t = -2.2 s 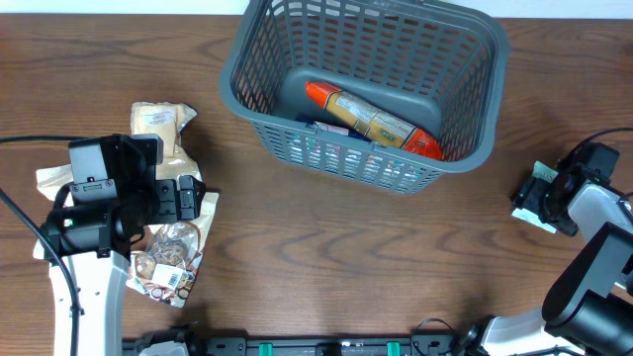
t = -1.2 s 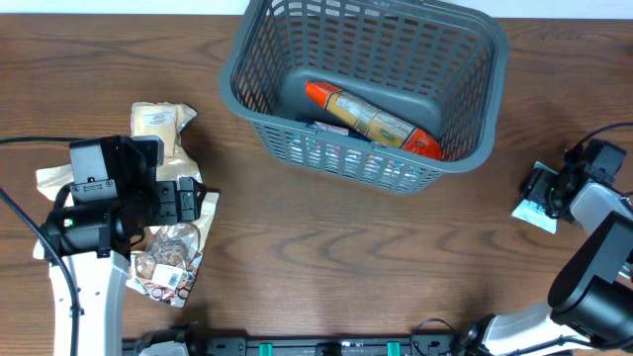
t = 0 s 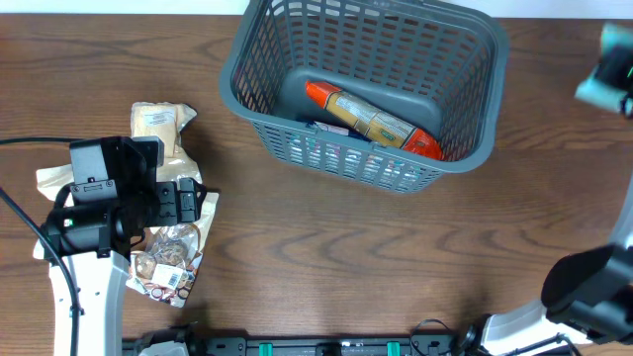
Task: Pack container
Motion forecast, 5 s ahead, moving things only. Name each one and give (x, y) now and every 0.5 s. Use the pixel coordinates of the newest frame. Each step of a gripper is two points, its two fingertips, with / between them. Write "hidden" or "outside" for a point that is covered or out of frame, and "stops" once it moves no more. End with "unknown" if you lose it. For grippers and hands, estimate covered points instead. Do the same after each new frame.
small teal packet: (608, 69) (518, 73) (428, 77) (366, 88) (362, 92) stops
robot's left gripper: (140, 196)/(193, 194) (140, 197)/(194, 195) (140, 197)/(194, 195) (139, 195)/(193, 193) (139, 194)/(193, 192) (118, 190)/(176, 186) (30, 244)/(92, 209) outside/(51, 219) (8, 241)/(63, 222) (37, 231)/(85, 220) (43, 230)/(87, 220)
robot's right gripper: (622, 50)/(623, 50) outside (369, 49)/(383, 45) (368, 50)/(410, 35) outside (624, 72)/outside outside outside (627, 93)/outside (616, 108)/outside (608, 107)/outside

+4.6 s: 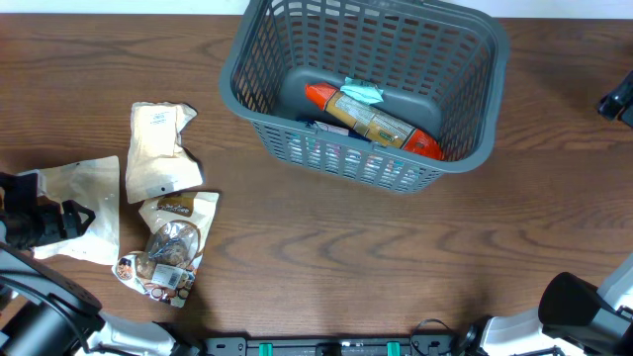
off-white flat pouch: (79, 210) (79, 210) (88, 206) (91, 202) (56, 93) (216, 26) (359, 58) (362, 91) (364, 110) stops
robot's left gripper: (38, 230)/(85, 219) (46, 228)/(89, 219) (78, 205)/(103, 204) (86, 201)/(88, 201) outside outside (350, 52)/(351, 54) (345, 47)/(358, 78) outside/(304, 9) (51, 31)/(109, 32) (94, 111)/(140, 100)
robot's right gripper: (614, 109)/outside (607, 107)/outside (603, 112)/outside (603, 112)/outside (602, 111)/outside (597, 113)/outside (592, 114)/outside (591, 113)/outside (590, 113)/outside (591, 110)/outside (593, 107)/outside

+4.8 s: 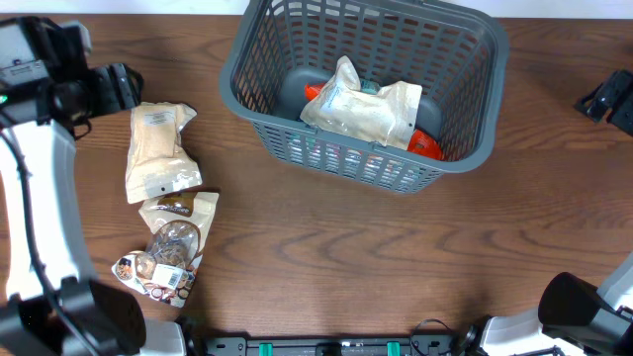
beige pouch with label: (160, 151) (160, 151) (159, 150) (155, 147) (146, 131) (107, 87) (130, 54) (247, 61) (364, 67) (383, 101) (370, 112)
robot's left gripper: (82, 96)/(131, 86) (119, 142)/(161, 131) (124, 146)/(165, 137) (138, 148)/(163, 143) (151, 141)/(152, 141) (64, 46)/(65, 46) outside outside (411, 64)/(411, 66) (389, 52)/(389, 52) (369, 3)/(370, 22)

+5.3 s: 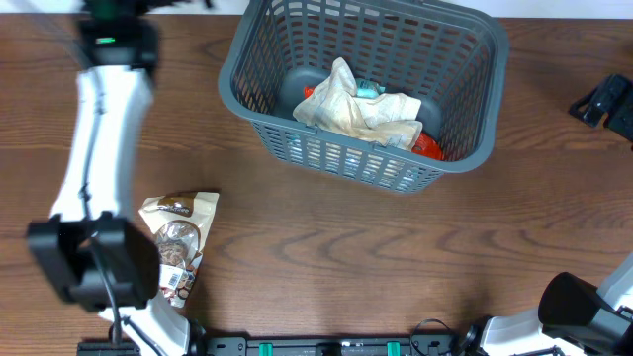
robot's left gripper: outside (132, 91)/(150, 89) (108, 158)/(127, 159) (90, 212)/(116, 210) (132, 235)/(165, 233) (156, 214)/(186, 210) (153, 224)/(183, 219) (137, 224)/(172, 217) (141, 227)/(176, 219) (145, 231)/(182, 226) (142, 244)/(180, 247)
robot's right gripper: (586, 113)/outside (584, 112)/outside (590, 109)/outside (599, 98)/outside (597, 100)/outside (596, 101)/outside (597, 101)/outside (598, 98)/outside (596, 100)/outside (597, 98)/outside (602, 98)/outside

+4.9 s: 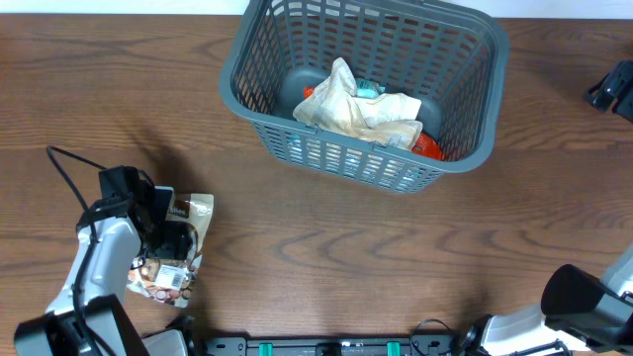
printed snack bag with window: (171, 249) (164, 242) (156, 223) (85, 83) (105, 36) hidden (338, 29) (362, 65) (378, 111) (382, 111) (383, 111)
robot's left gripper: (142, 243)/(181, 246) (161, 236)/(162, 237) (143, 208)/(144, 208) (82, 83)/(83, 83) (93, 9)/(94, 9) outside (346, 10)/(346, 10) (348, 30)/(348, 44) (326, 12)/(327, 28) outside (71, 36)/(131, 31)
robot's right gripper: (601, 98)/outside (601, 99)/outside (602, 98)/outside (600, 97)/outside (599, 98)/outside (598, 98)/outside (595, 98)/outside (595, 98)/outside (592, 97)/outside (590, 96)/outside (605, 81)/outside

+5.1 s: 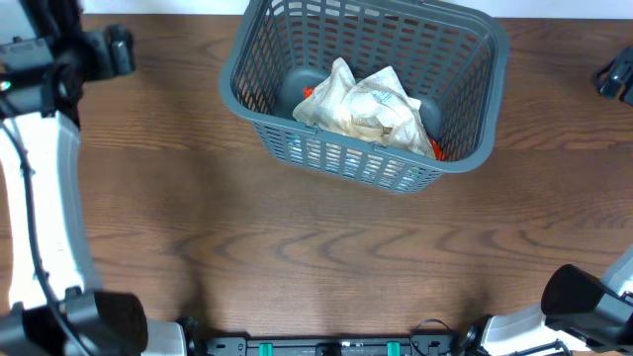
robot's left gripper: (51, 52)/(115, 47) outside/(82, 126) outside/(80, 207) (25, 286)/(100, 248) (50, 303)/(118, 266) (55, 302)/(122, 266) stops
robot's right gripper: (613, 80)/outside (608, 84)/outside (628, 166)/outside (613, 302)/outside (577, 326)/outside (577, 323)/outside (577, 323)/outside (581, 318)/outside (582, 254)/outside (491, 194)/(558, 192) (447, 192)/(503, 183)

